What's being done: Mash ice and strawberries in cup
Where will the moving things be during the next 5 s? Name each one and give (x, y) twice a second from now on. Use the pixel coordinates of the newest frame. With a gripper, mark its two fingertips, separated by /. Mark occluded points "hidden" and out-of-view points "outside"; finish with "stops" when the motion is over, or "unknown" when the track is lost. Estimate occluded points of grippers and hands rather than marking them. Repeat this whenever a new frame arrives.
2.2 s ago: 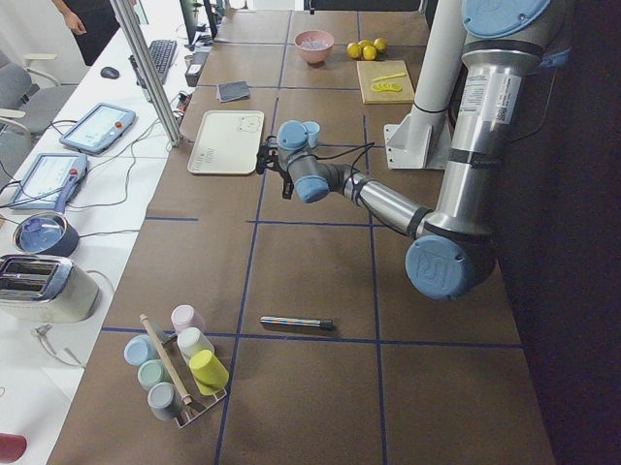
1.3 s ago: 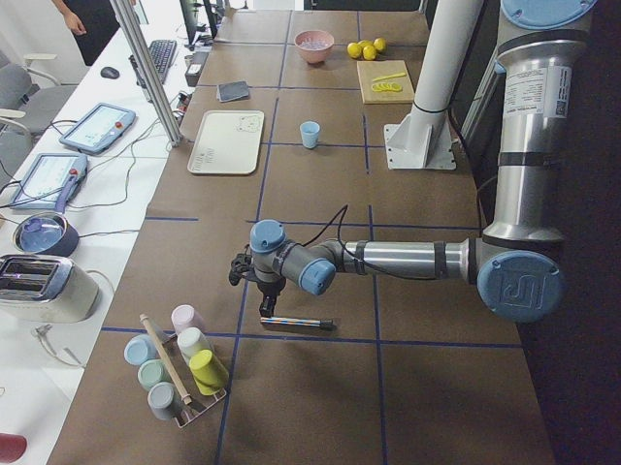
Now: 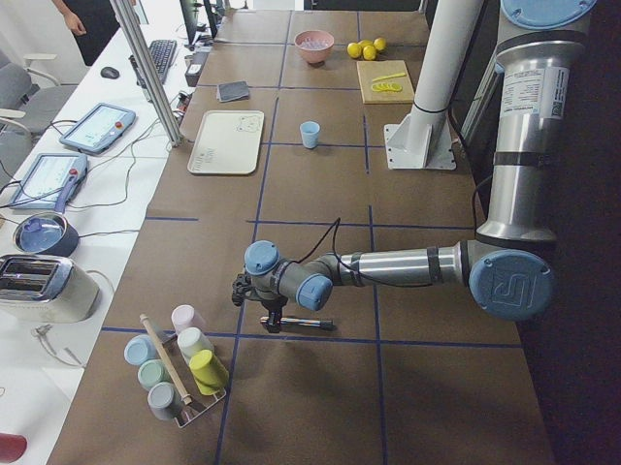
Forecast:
steel muddler with black tip: (297, 323) (297, 323) (297, 313) (296, 301) (296, 290) (300, 235) (305, 170) (310, 105) (305, 89) (304, 93) (306, 98)
robot's left gripper: (279, 330)/(284, 307) (276, 330)/(281, 307) (277, 334)/(281, 312) (278, 330)/(280, 317) (278, 300)/(280, 291) (280, 212)/(284, 205) (299, 127)/(304, 121) (300, 84)/(307, 80) (296, 76)/(302, 73) (296, 79)/(302, 77) (302, 88)/(309, 86)

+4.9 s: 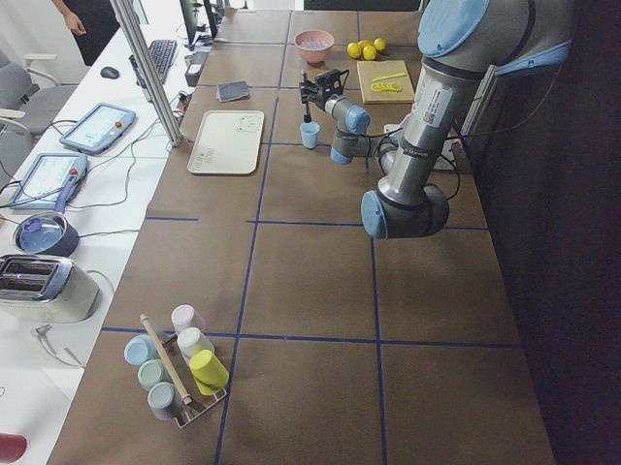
steel muddler with black tip: (306, 97) (308, 101) (311, 105) (313, 109) (311, 102) (308, 94) (295, 98) (279, 108) (271, 155) (264, 202) (276, 243)
robot's left gripper: (302, 87)/(308, 85) (306, 94)/(312, 91) (308, 98)/(314, 96) (308, 98)/(314, 96) (308, 93)/(314, 91) (304, 81)/(310, 78) (290, 79)/(296, 77) (272, 94)/(278, 91) (262, 138)/(267, 135) (246, 204)/(251, 198) (261, 260)/(264, 253)

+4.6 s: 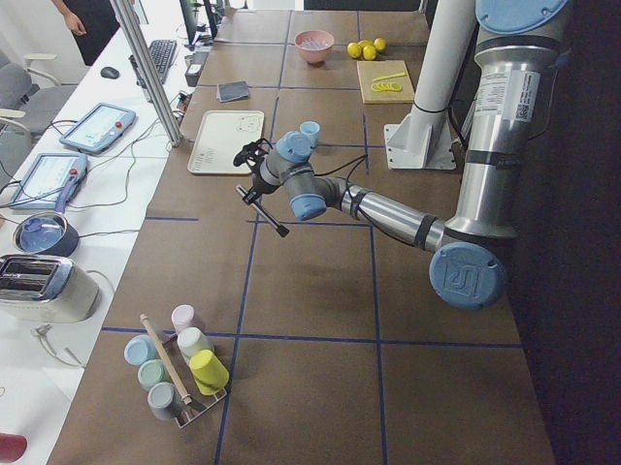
steel muddler with black tip: (262, 211) (279, 252) (297, 292) (301, 306) (302, 312) (301, 314) stops
robot's left gripper: (247, 214)/(252, 208) (267, 271)/(269, 264) (281, 304)/(283, 296) (283, 315)/(284, 307) (283, 320)/(284, 312) (281, 321)/(282, 313) (281, 321)/(282, 314) (280, 325)/(282, 310) (276, 322)/(281, 298) (271, 290)/(278, 264) (267, 297)/(275, 265)

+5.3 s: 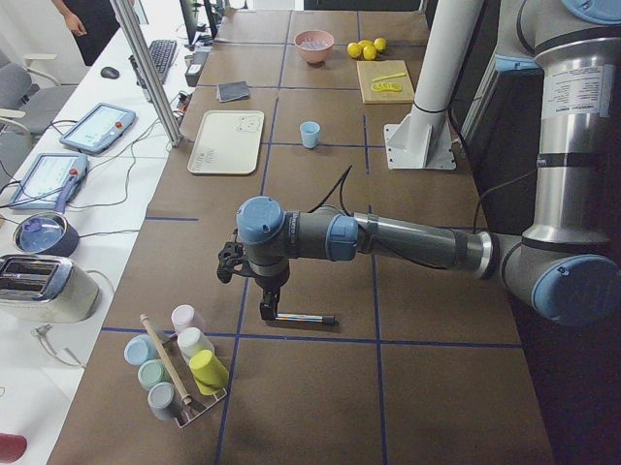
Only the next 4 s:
robot's left gripper: (273, 313)/(280, 280) (276, 336)/(284, 300) (286, 348)/(293, 311) (296, 351)/(302, 314) (302, 344)/(306, 307) (304, 344)/(308, 307) (303, 356)/(309, 320) stops

